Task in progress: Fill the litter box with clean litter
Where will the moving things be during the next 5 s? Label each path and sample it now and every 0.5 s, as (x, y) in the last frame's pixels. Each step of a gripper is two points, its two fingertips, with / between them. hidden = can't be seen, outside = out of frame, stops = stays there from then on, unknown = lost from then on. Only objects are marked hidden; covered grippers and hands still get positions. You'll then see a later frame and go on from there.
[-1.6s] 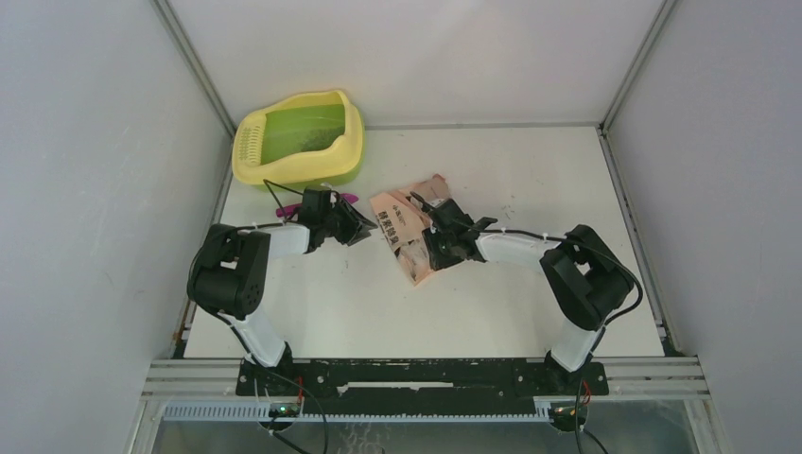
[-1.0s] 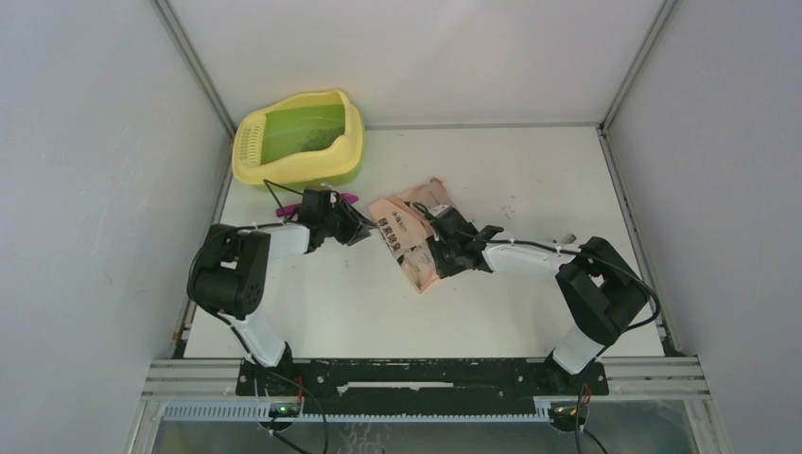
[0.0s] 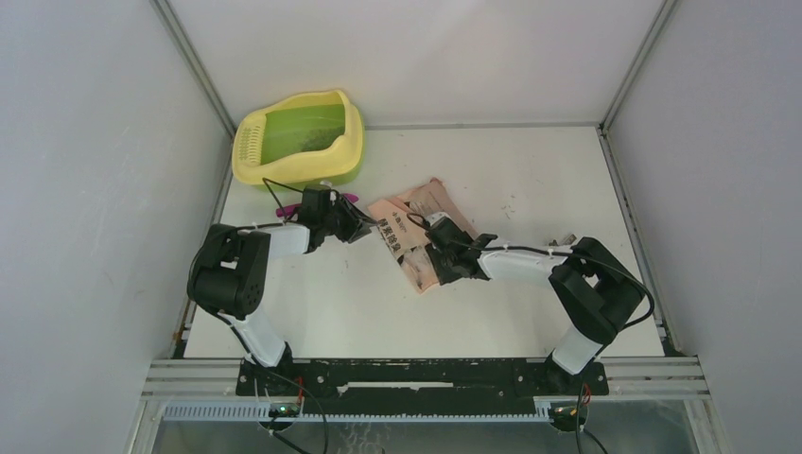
long metal bag clip: (556, 252) (556, 252) (556, 252) (556, 252) (556, 252) (556, 252) (556, 252) (556, 252) (556, 252) (552, 252) (515, 266)
robot's left gripper: (371, 229)/(376, 223) (370, 231)/(376, 225) (370, 231)/(375, 225) (370, 231)/(375, 225) (369, 233)/(375, 227) (368, 232)/(374, 225) (369, 227)/(380, 214) (378, 242)/(397, 225) (379, 243)/(399, 227) (380, 245)/(400, 229) (388, 248)/(409, 234)
robot's right gripper: (439, 277)/(448, 274) (435, 283)/(444, 278) (406, 280)/(411, 276) (407, 291)/(412, 286) (413, 284)/(418, 280) (422, 281)/(427, 277) (493, 222)/(514, 222) (540, 234)/(558, 243) (553, 224)/(572, 235) (552, 236)/(567, 243) (521, 247)/(527, 249)

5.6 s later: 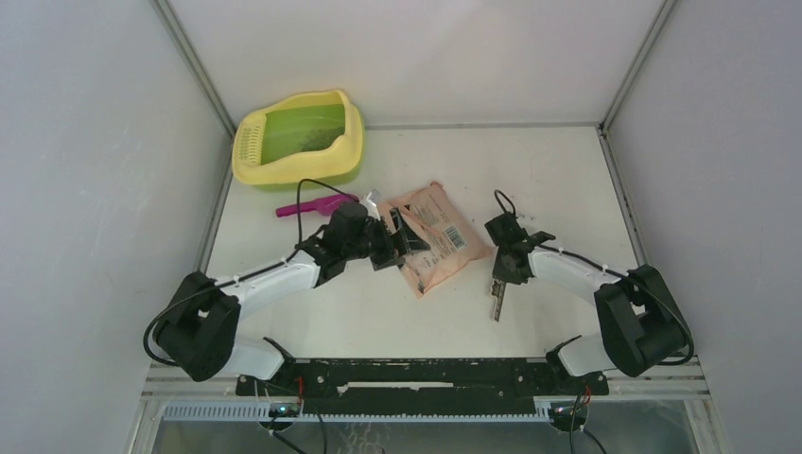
long metal bag clip: (499, 295) (489, 300) (488, 300) (486, 302) (483, 304) (478, 303) (477, 305) (477, 310) stops
robot's left gripper: (406, 259)/(428, 247) (433, 290)/(457, 283) (454, 298)/(480, 292) (452, 298)/(476, 293) (450, 293)/(474, 287) (450, 294)/(473, 288) (455, 292)/(477, 287) (447, 295)/(469, 291) stops
robot's right gripper: (502, 278)/(506, 279) (493, 282)/(493, 282) (492, 281)/(492, 281) (484, 284)/(495, 287) (474, 287)/(490, 289) (478, 286)/(483, 287) (478, 287)/(482, 288) (479, 281)/(482, 282) (477, 287)/(484, 288) (477, 295)/(491, 298) (478, 295)/(490, 297)

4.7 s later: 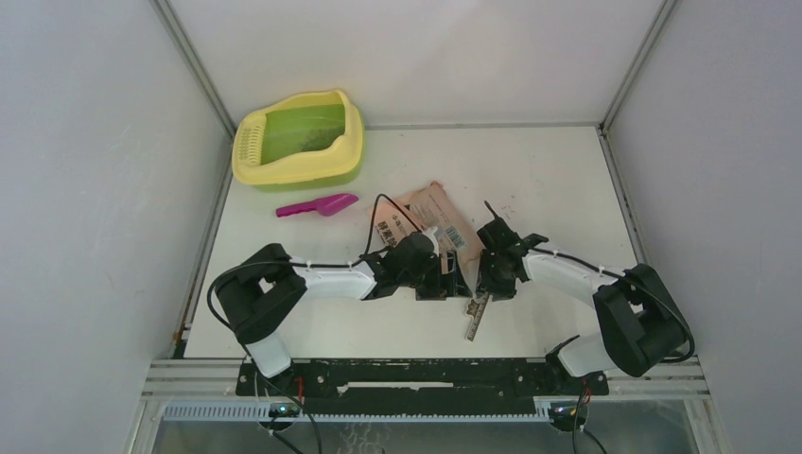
long metal bag clip: (477, 314) (476, 311) (473, 307) (471, 303) (469, 301) (461, 294) (451, 284) (440, 274) (405, 268) (367, 273) (358, 274)
robot's left gripper: (447, 297)/(471, 294) (450, 296)/(473, 294) (454, 296)/(476, 294) (450, 301)/(472, 299) (453, 298)/(474, 297) (458, 296)/(471, 296) (467, 294)/(467, 294) (443, 276)/(443, 276) (401, 264)/(401, 264) (362, 274)/(362, 274) (353, 273)/(353, 273)
robot's right gripper: (479, 296)/(492, 298) (480, 295)/(485, 296) (480, 291)/(480, 291) (476, 283)/(476, 283) (473, 281)/(473, 281) (472, 280)/(472, 280) (473, 278)/(481, 280) (479, 262)/(496, 267) (456, 278)/(466, 279) (425, 254)/(441, 249) (403, 277)/(410, 272)

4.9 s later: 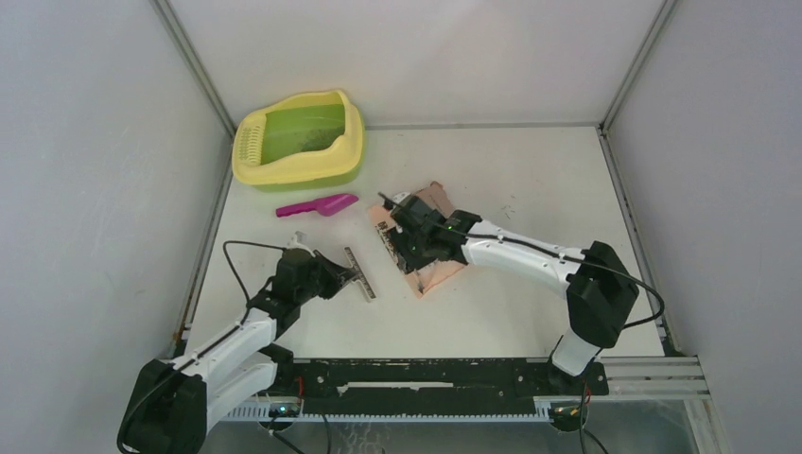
long metal bag clip: (358, 275) (356, 274) (358, 273) (364, 273) (367, 270) (367, 270) (368, 270) (373, 266) (387, 263) (398, 266) (402, 265)
robot's left gripper: (354, 273)/(354, 273) (352, 273)/(352, 273) (354, 272)/(354, 272) (360, 274)/(360, 274) (363, 269)/(363, 269) (363, 268)/(363, 268) (364, 267)/(364, 267) (368, 268)/(368, 268) (386, 260)/(386, 260) (394, 264)/(394, 264) (398, 267)/(398, 267)
robot's right gripper: (403, 266)/(414, 260) (407, 301)/(414, 296) (407, 308)/(424, 303) (408, 301)/(426, 303) (413, 295)/(429, 300) (418, 292)/(429, 297) (416, 285)/(420, 287) (421, 283)/(421, 283) (431, 286)/(431, 286) stops

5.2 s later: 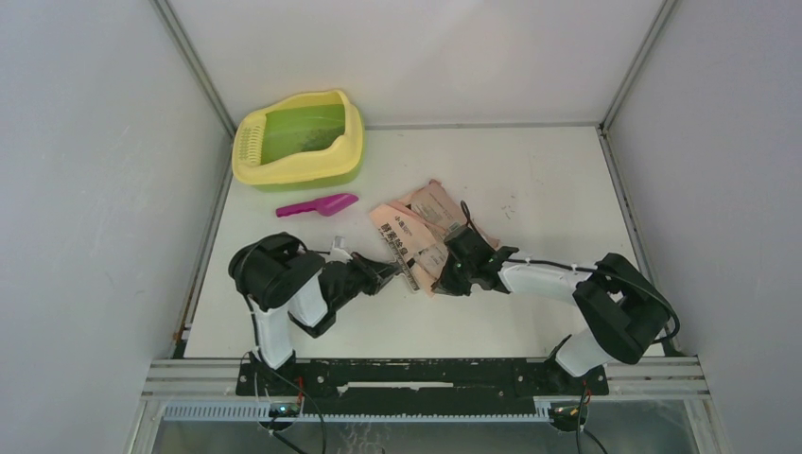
long metal bag clip: (403, 266) (406, 265) (409, 265) (405, 269) (409, 266) (414, 261) (418, 258) stops
robot's left gripper: (400, 266)/(400, 266) (402, 264)/(402, 264) (403, 263)/(403, 263) (402, 268)/(402, 268) (402, 264)/(402, 264) (408, 258)/(408, 258) (415, 257)/(415, 257) (415, 256)/(415, 256) (417, 259)/(419, 252) stops
robot's right gripper: (434, 290)/(434, 290) (433, 288)/(433, 288) (431, 287)/(431, 287) (430, 286)/(430, 286) (429, 284)/(429, 284) (432, 284)/(432, 284) (435, 283)/(435, 283) (427, 280)/(437, 286) (441, 275)/(454, 282) (451, 278)/(471, 288) (450, 261)/(467, 276)

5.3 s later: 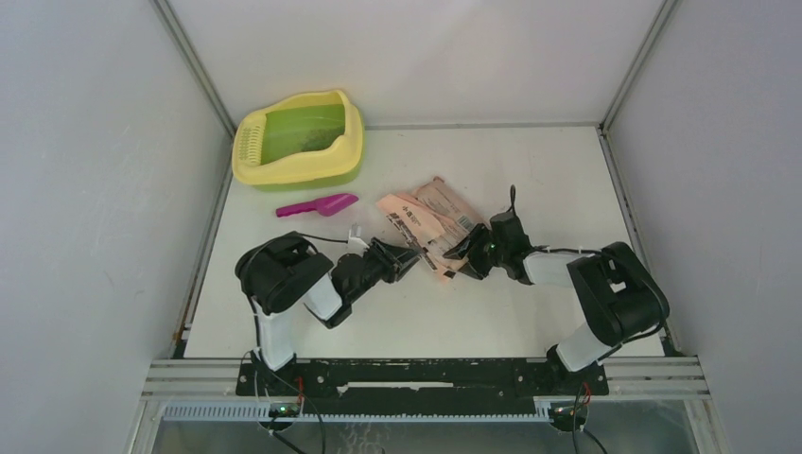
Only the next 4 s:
pink litter bag: (437, 227) (441, 221) (451, 212) (465, 196) (496, 169) (526, 142) (504, 167) (486, 201) (485, 201)
long metal bag clip: (424, 251) (427, 243) (436, 225) (454, 196) (484, 161) (515, 127) (483, 169) (456, 213) (456, 213)
robot's left gripper: (419, 254)/(421, 249) (421, 247)/(423, 241) (405, 220)/(409, 216) (382, 235)/(388, 230) (377, 240)/(384, 235) (374, 239)/(381, 233) (373, 240)/(380, 234) (370, 247)/(380, 239) (324, 227)/(350, 209)
robot's right gripper: (445, 255)/(455, 267) (456, 248)/(456, 248) (471, 233)/(471, 233) (484, 196)/(484, 196) (515, 155)/(515, 155) (550, 121)/(550, 121) (512, 188)/(512, 188) (498, 217)/(500, 237) (494, 234)/(512, 251)

